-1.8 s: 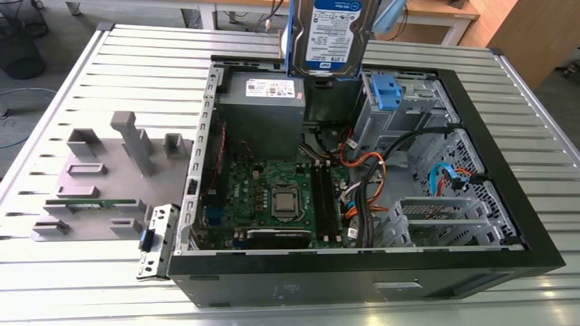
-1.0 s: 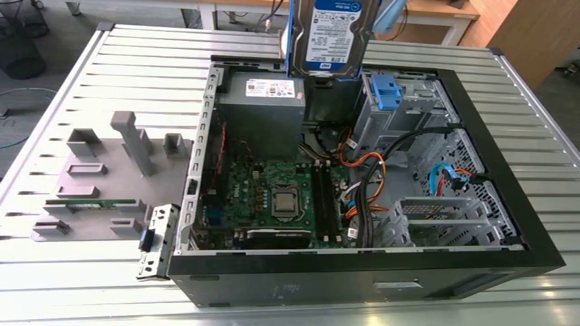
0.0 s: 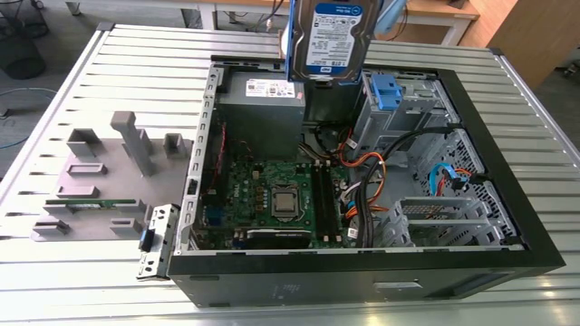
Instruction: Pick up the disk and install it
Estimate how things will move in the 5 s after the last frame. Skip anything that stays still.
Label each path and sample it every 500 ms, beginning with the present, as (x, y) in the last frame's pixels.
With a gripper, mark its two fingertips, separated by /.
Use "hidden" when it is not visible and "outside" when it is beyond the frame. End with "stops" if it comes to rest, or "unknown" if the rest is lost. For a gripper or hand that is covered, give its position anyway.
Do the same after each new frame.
hard disk in blue caddy: (333, 29) (334, 32) (335, 34) (335, 35) (336, 37) (336, 39) (337, 42) (338, 43) (339, 46) stops
gripper: outside outside/(340, 1) outside/(340, 3) outside/(341, 5) outside/(341, 7) outside/(342, 10) (339, 1)/(342, 12) (339, 4)/(343, 15) (340, 6)/(343, 18) (341, 10)/(344, 22) (341, 11)/(345, 23)

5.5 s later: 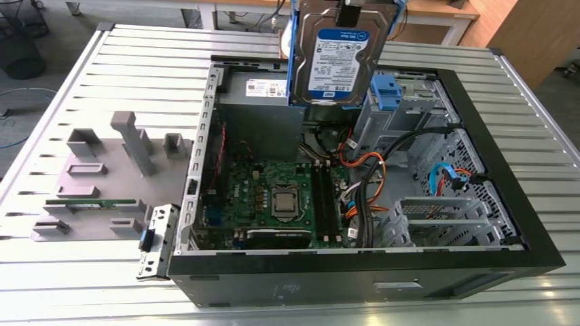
hard disk in blue caddy: (340, 51) (340, 52) (341, 54) (342, 58) (343, 61) (344, 65) (345, 69) (346, 72) (346, 75) stops
gripper: (341, 12)/(344, 23) (341, 12)/(344, 24) (341, 14)/(345, 26) (342, 18)/(346, 30) (343, 22)/(347, 35) (345, 26)/(349, 39) (346, 30)/(350, 44) (347, 34)/(351, 48) (348, 37)/(352, 52) stops

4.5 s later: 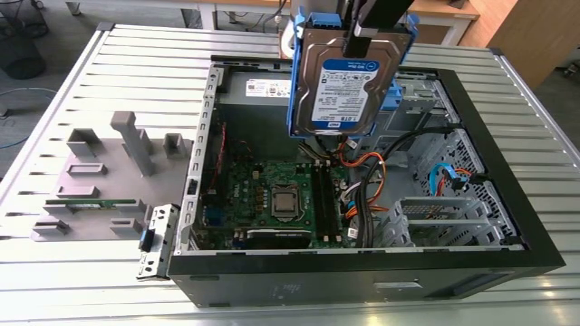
hard disk in blue caddy: (347, 78) (347, 79) (347, 80) (348, 81) (348, 82) (349, 83) (349, 84) (350, 87) (350, 90) (351, 92) (352, 94)
gripper: (348, 39)/(353, 53) (349, 40)/(353, 55) (349, 41)/(353, 56) (349, 42)/(353, 56) (349, 42)/(354, 57) (349, 43)/(354, 58) (350, 45)/(354, 60) (351, 47)/(355, 63) (351, 50)/(356, 66) (352, 52)/(356, 68) (352, 55)/(357, 71)

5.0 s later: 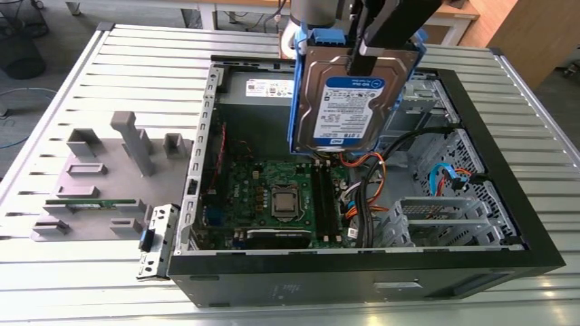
hard disk in blue caddy: (352, 94) (352, 96) (353, 98) (353, 101) (354, 105) (355, 110) (356, 114) (358, 119) (359, 125) (361, 132) (362, 136)
gripper: (352, 55)/(357, 71) (353, 57)/(358, 74) (353, 59)/(358, 76) (354, 61)/(359, 78) (355, 64)/(360, 81) (356, 68)/(361, 86) (357, 74)/(363, 92) (359, 80)/(364, 99) (361, 87)/(366, 107) (362, 94)/(368, 115) (363, 99)/(369, 120)

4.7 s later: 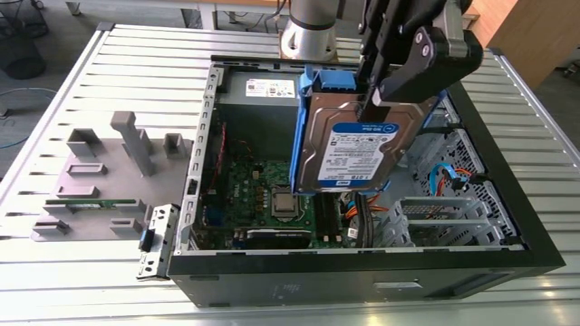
hard disk in blue caddy: (362, 134) (363, 138) (364, 142) (365, 145) (367, 147) (372, 147) (378, 147) (383, 146) (388, 146) (401, 146) (413, 147)
gripper: (363, 96)/(368, 117) (364, 101)/(370, 122) (364, 106)/(371, 128) (365, 110)/(371, 132) (365, 110)/(371, 132) (365, 107)/(371, 129) (368, 107)/(374, 129) (378, 108)/(385, 130) (390, 108)/(398, 130) (403, 109)/(411, 131) (415, 110)/(424, 132)

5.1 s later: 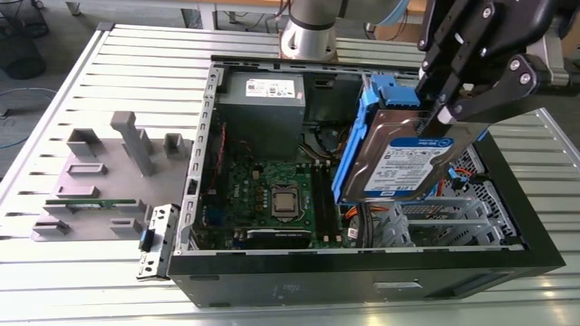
hard disk in blue caddy: (415, 147) (426, 148) (435, 149) (439, 153) (444, 156) (449, 158) (460, 159) (471, 161) (481, 163) (488, 164) (491, 165)
gripper: (418, 110)/(427, 132) (430, 112)/(439, 133) (440, 113)/(450, 135) (444, 117)/(454, 138) (447, 121)/(458, 143) (455, 123)/(466, 145) (466, 125)/(477, 147) (478, 126)/(490, 148) (488, 128)/(501, 149) (496, 130)/(509, 151) (502, 132)/(515, 153)

